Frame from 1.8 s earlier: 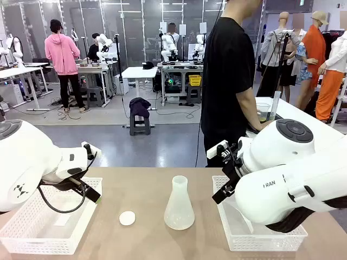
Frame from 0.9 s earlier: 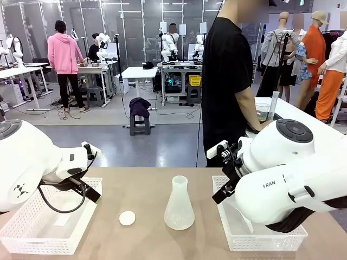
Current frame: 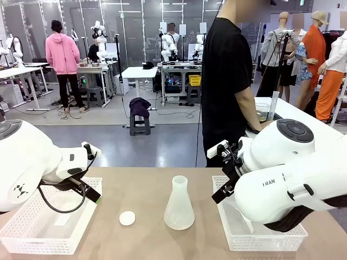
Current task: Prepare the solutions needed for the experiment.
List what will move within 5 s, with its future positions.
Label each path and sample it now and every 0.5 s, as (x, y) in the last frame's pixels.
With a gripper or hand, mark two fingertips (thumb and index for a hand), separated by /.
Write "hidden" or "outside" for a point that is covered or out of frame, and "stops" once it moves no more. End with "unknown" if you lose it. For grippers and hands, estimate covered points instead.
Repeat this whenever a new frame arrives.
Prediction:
plastic graduated cylinder: (273, 109) (273, 109) (273, 109) (273, 109) (267, 106) (246, 105) (205, 108) (171, 113) (158, 122) (155, 133) (150, 141)
clear plastic beaker: (261, 113) (261, 113) (261, 113) (261, 113) (261, 110) (256, 108) (231, 116) (201, 122) (190, 132) (191, 146) (191, 154)
hand on the left: (271, 121)/(275, 125) (272, 121)/(276, 125) (274, 119)/(276, 124) (275, 116)/(276, 122) (268, 112)/(270, 117) (247, 110)/(249, 115) (208, 115)/(208, 121) (174, 121)/(173, 127) (162, 131)/(159, 138) (160, 142)/(155, 150) (154, 151)/(150, 159)
hand on the right: outside outside (254, 102)/(254, 108) (255, 102)/(255, 108) (256, 100)/(256, 106) (255, 99)/(255, 104) (233, 105)/(237, 109) (205, 110)/(211, 115) (196, 119)/(201, 125) (197, 130)/(203, 137) (196, 137)/(203, 143)
robot's left gripper: (98, 201)/(82, 189) (107, 201)/(92, 193) (94, 191)/(85, 190) (96, 188)/(88, 190) (93, 171)/(93, 181) (93, 166)/(97, 182) (80, 153)/(88, 173) (77, 151)/(87, 172) stops
robot's right gripper: (235, 187)/(216, 200) (228, 189)/(209, 193) (230, 192)/(218, 188) (221, 191)/(212, 184) (221, 187)/(216, 176) (222, 175)/(227, 159) (224, 169)/(234, 155) (225, 170)/(235, 157) (229, 165)/(238, 153) (247, 144)/(249, 143) (249, 145)/(248, 156)

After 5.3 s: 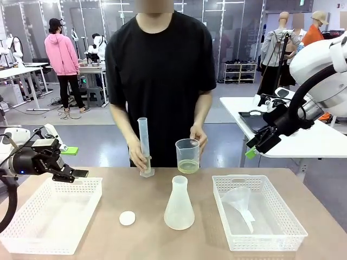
translucent plastic funnel: (239, 205) (239, 205) (239, 205) (239, 205) (239, 205) (239, 205) (239, 205) (239, 205) (240, 205) (240, 201) (242, 183)
hand on the left: (150, 157)/(146, 167) (145, 160)/(142, 171) (148, 159)/(145, 171) (154, 157)/(151, 169) (157, 155)/(154, 168) (157, 155)/(153, 167) (156, 154)/(152, 166) (155, 155)/(151, 167) (155, 155)/(151, 167) stops
robot's right gripper: (248, 146)/(248, 156) (248, 148)/(250, 160) (241, 152)/(249, 166) (240, 160)/(250, 173) (239, 175)/(249, 186) (238, 185)/(249, 195) (238, 190)/(249, 198) (239, 196)/(245, 199) (243, 199)/(244, 199) (243, 197)/(244, 197) (246, 178)/(247, 179)

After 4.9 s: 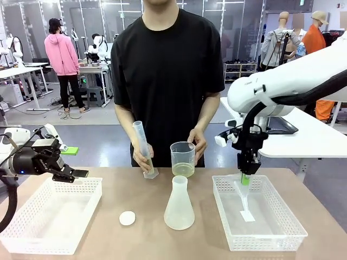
translucent plastic funnel: (241, 188) (244, 165) (248, 147) (250, 146) (247, 145) (230, 138) (209, 142) (188, 145) (180, 148) (181, 153) (181, 158)
robot's right gripper: (245, 182)/(245, 183) (249, 160)/(250, 161) (255, 145)/(255, 147) (255, 146)/(255, 148) (255, 146)/(255, 147) (237, 140)/(238, 141) (206, 143)/(207, 145) (189, 148)/(189, 150) (185, 151)/(186, 153) (188, 155)/(189, 157) (187, 160)/(187, 162)

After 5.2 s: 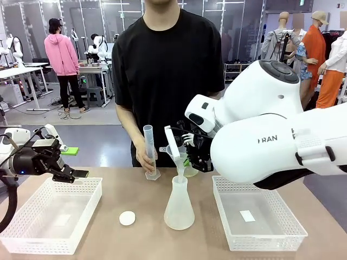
translucent plastic funnel: (180, 160) (178, 165) (179, 170) (178, 172) stops
plastic graduated cylinder: (150, 153) (150, 153) (149, 153) (149, 154) (149, 154) (147, 149) (148, 147) stops
clear plastic beaker: (188, 159) (187, 159) (187, 159) (188, 158) (190, 156) (196, 149) (198, 147) (199, 146) stops
hand on the left: (157, 158)/(153, 169) (156, 158)/(153, 169) (155, 158)/(152, 170) (153, 156)/(150, 169) (151, 153)/(148, 168) (145, 146)/(143, 159) (144, 143)/(142, 156) (145, 142)/(142, 154) (145, 141)/(142, 151) (144, 140)/(142, 149) (144, 138)/(142, 148)
hand on the right: (194, 142)/(201, 148) (192, 142)/(200, 148) (192, 142)/(200, 148) (194, 140)/(201, 146) (195, 138)/(202, 144) (197, 132)/(205, 137) (197, 129)/(205, 134) (197, 128)/(205, 133) (195, 127)/(203, 130) (194, 126)/(201, 129) (192, 127)/(200, 129)
robot's right gripper: (186, 162)/(186, 164) (184, 167)/(184, 169) (185, 172)/(186, 174) (183, 169)/(186, 179) (184, 170)/(188, 183) (184, 171)/(188, 184) (184, 171)/(188, 184) (183, 166)/(187, 179) (189, 146)/(192, 160) (241, 145)/(243, 159) (255, 154)/(256, 167)

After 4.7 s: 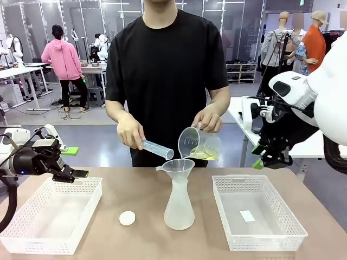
plastic graduated cylinder: (149, 146) (148, 144) (147, 142) (147, 141) (148, 140) (149, 139) (148, 139) (147, 138) (146, 140) (145, 144) (156, 148)
clear plastic beaker: (200, 144) (200, 144) (201, 145) (201, 145) (199, 144) (197, 144) (197, 144) (197, 145) (198, 147) (201, 152) (211, 157)
hand on the left: (144, 139)/(142, 149) (144, 137)/(142, 147) (144, 134)/(142, 145) (145, 133)/(142, 144) (145, 131)/(142, 142) (146, 129)/(142, 140) (146, 132)/(143, 145) (145, 135)/(145, 149) (146, 140)/(147, 154) (149, 147)/(149, 159) (162, 152)/(161, 163)
hand on the right: (193, 126)/(201, 128) (191, 128)/(199, 129) (189, 129)/(197, 129) (187, 130)/(195, 130) (182, 131)/(190, 130) (179, 132)/(187, 130) (190, 130)/(196, 131) (200, 129)/(205, 133) (206, 130)/(211, 135) (204, 134)/(211, 138) (212, 139)/(219, 143)
robot's right gripper: (255, 153)/(256, 166) (253, 153)/(255, 166) (260, 179)/(255, 187) (257, 194)/(250, 189) (243, 172)/(239, 161) (241, 176)/(236, 155) (243, 179)/(240, 155) stops

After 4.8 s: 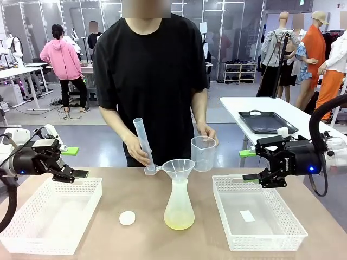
plastic graduated cylinder: (144, 146) (174, 151) (203, 156) (224, 166) (229, 173) stops
clear plastic beaker: (203, 153) (224, 163) (244, 172) (256, 183) (256, 190) stops
hand on the left: (151, 151)/(149, 161) (178, 155)/(178, 165) (205, 159)/(207, 169) (224, 167)/(227, 178) (217, 170)/(219, 181) (182, 166)/(178, 174) (163, 166)/(159, 173) (160, 165)/(157, 172) (162, 164)/(160, 171) (161, 165)/(161, 173) (160, 165)/(162, 174)
hand on the right: (204, 136)/(211, 139) (224, 144)/(231, 149) (243, 153)/(251, 159) (255, 164)/(264, 170) (256, 165)/(267, 173) (246, 159)/(251, 165) (218, 160)/(220, 164) (200, 162)/(202, 166) (202, 162)/(204, 167) (210, 165)/(214, 170) (212, 167)/(216, 171)
robot's right gripper: (243, 178)/(240, 155) (234, 168)/(231, 146) (212, 152)/(201, 139) (223, 159)/(208, 159) (228, 160)/(213, 162) (223, 159)/(208, 161) (202, 153)/(189, 159) (198, 147)/(185, 154) (196, 149)/(185, 156) (195, 150)/(183, 156) (193, 156)/(182, 162)

